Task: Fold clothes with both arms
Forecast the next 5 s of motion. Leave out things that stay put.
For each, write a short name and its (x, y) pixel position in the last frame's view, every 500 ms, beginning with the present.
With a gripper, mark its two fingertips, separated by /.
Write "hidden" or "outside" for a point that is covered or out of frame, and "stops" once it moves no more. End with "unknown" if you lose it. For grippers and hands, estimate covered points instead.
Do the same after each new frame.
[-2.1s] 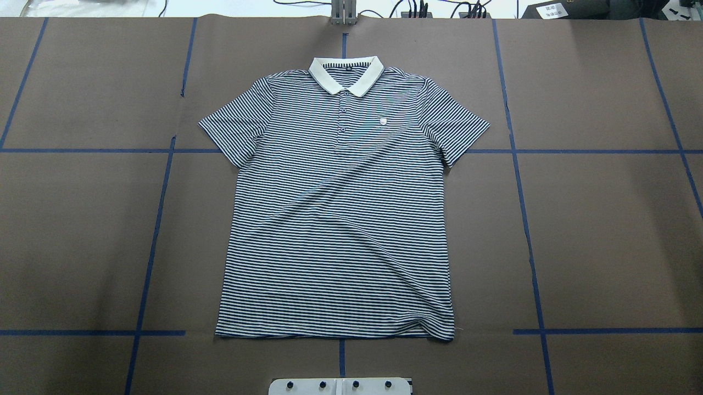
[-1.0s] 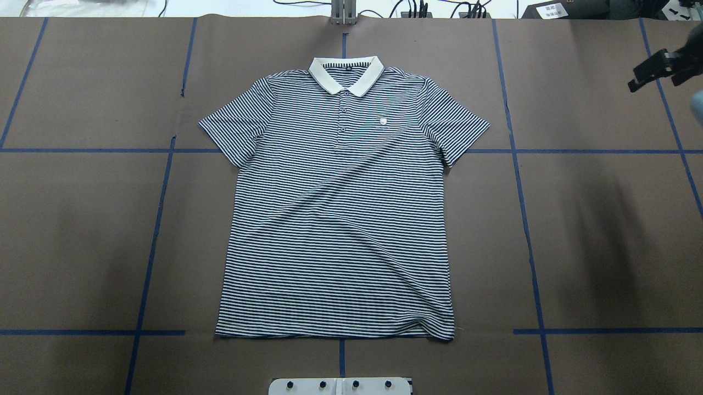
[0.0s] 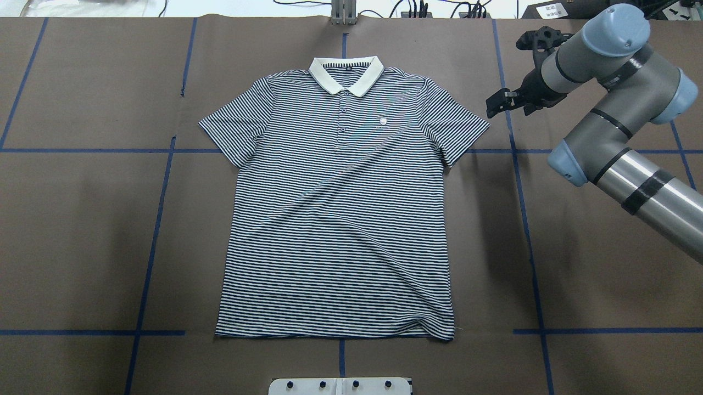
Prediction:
robot's left gripper: outside outside outside outside outside outside outside outside outside outside/(26, 88) (123, 116)/(162, 112)
robot's right gripper: (488, 116)/(522, 113) (464, 127)/(498, 122) (466, 132)/(499, 126) (468, 130)/(494, 126) (473, 125)/(475, 125) (458, 117)/(459, 117) (418, 122)/(419, 122) (388, 112)/(389, 112) (376, 106)/(392, 104) (367, 112)/(404, 110) (426, 116)/(468, 110)

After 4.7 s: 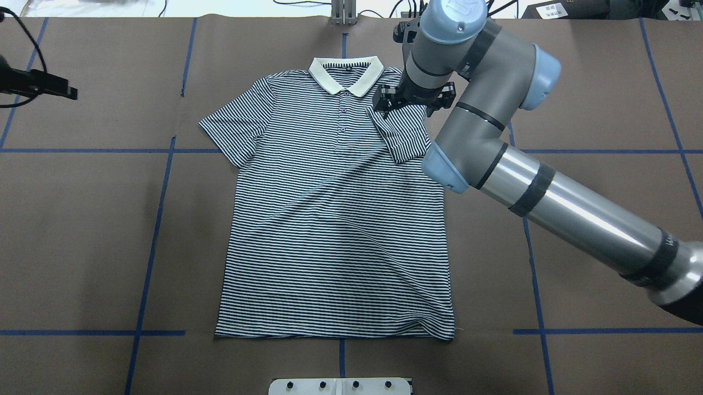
robot's left gripper: (41, 94)/(80, 96) (166, 124)/(203, 118) (188, 126)/(224, 120) (189, 127)/(226, 122) (188, 129)/(223, 124) (191, 127)/(223, 123) (200, 125)/(220, 122) (216, 121)/(217, 121) (234, 111)/(235, 110) (287, 101)/(287, 101) (290, 98)/(311, 92)
robot's right gripper: (388, 116)/(428, 113) (450, 115)/(492, 106) (467, 115)/(509, 106) (465, 115)/(508, 106) (465, 116)/(507, 107) (464, 116)/(507, 107) (465, 116)/(508, 107) (466, 117)/(508, 108) (468, 118)/(510, 110) stops

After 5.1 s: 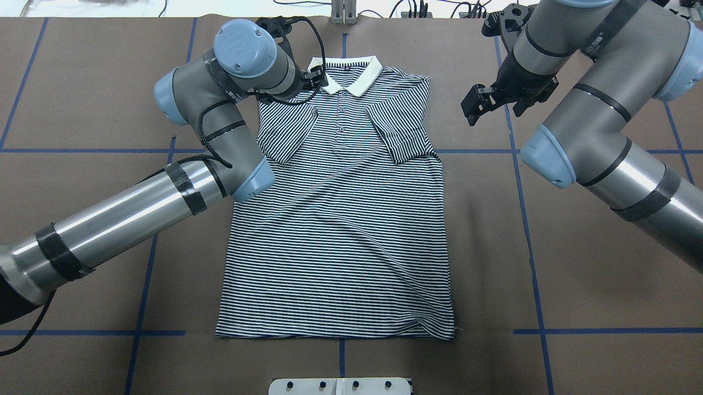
robot's left gripper: (287, 98)/(316, 90) (246, 124)/(284, 117) (198, 162)/(239, 158) (180, 180)/(223, 177) (182, 182)/(224, 179) (185, 187)/(228, 184) stops
robot's right gripper: (471, 122)/(513, 114) (459, 142)/(503, 138) (440, 208)/(482, 210) (421, 271)/(463, 278) (425, 311)/(469, 317) (428, 318)/(472, 323) (428, 324)/(472, 329) (428, 329)/(471, 334) (427, 329)/(468, 335) (429, 320)/(470, 326) (430, 320)/(468, 325)

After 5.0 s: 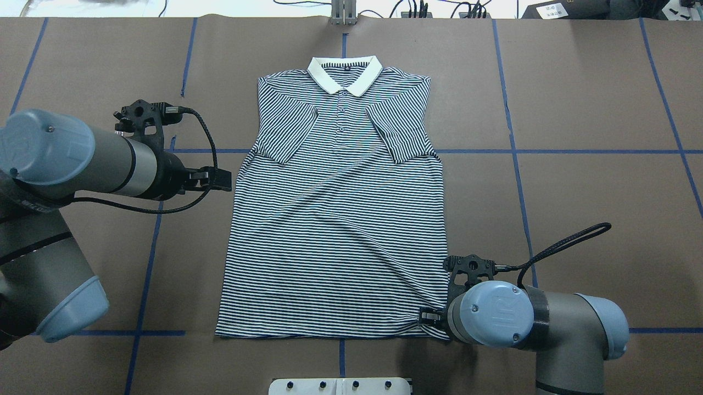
robot's left gripper: (187, 188)/(229, 185) (186, 188)/(229, 185) (192, 201)/(235, 196) (209, 278)/(250, 264) (212, 323)/(254, 305) (209, 328)/(249, 311) (211, 329)/(247, 313) (212, 332)/(247, 316) (215, 331)/(244, 318) (230, 326)/(231, 325) (229, 328)/(230, 328)
robot's right gripper: (430, 320)/(468, 325) (444, 323)/(450, 324) (443, 323)/(444, 323) (434, 316)/(435, 317) (431, 311)/(433, 311) stops

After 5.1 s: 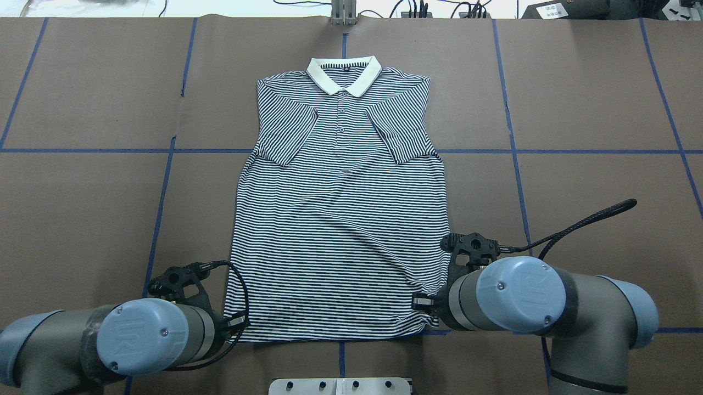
striped polo shirt: (341, 211) (342, 242) (342, 254) (339, 228) (336, 202) (336, 188) (336, 183) stops
robot's left gripper: (228, 332)/(228, 332) (225, 376)/(226, 376) (207, 394)/(208, 394) (217, 309)/(218, 309) (215, 215)/(216, 215) (222, 151)/(222, 151) (213, 131)/(213, 131) (224, 123)/(225, 123) (234, 126)/(236, 125) (218, 129)/(246, 123) (214, 126)/(253, 117)
robot's right gripper: (434, 310)/(435, 310) (469, 338)/(471, 338) (474, 357)/(475, 358) (437, 261)/(438, 262) (427, 174)/(428, 174) (424, 132)/(425, 132) (428, 123)/(429, 123) (419, 112)/(420, 113) (416, 111)/(422, 113) (405, 110)/(438, 118) (415, 147)/(452, 156)

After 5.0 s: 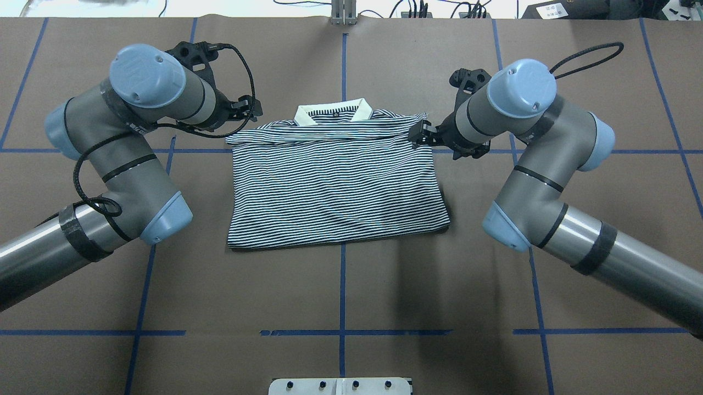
striped polo shirt: (336, 180) (336, 180) (336, 180) (336, 180) (337, 181) (355, 196) (410, 243) (425, 265) stops
robot's left gripper: (214, 127)/(253, 118) (218, 125)/(258, 115) (223, 124)/(263, 114) (225, 127)/(265, 116) (226, 127)/(266, 116) (227, 126)/(268, 115) (229, 127)/(269, 116) (242, 146)/(281, 134) (271, 245)/(310, 225) (288, 307)/(323, 283) (294, 302)/(327, 279)
robot's right gripper: (415, 146)/(452, 155) (421, 199)/(461, 206) (423, 216)/(463, 222) (426, 218)/(457, 222) (438, 221)/(440, 221) (463, 238)/(463, 238) (519, 318)/(520, 318) (509, 364)/(533, 366) (463, 285)/(508, 294) (457, 247)/(502, 260) (458, 245)/(502, 258)

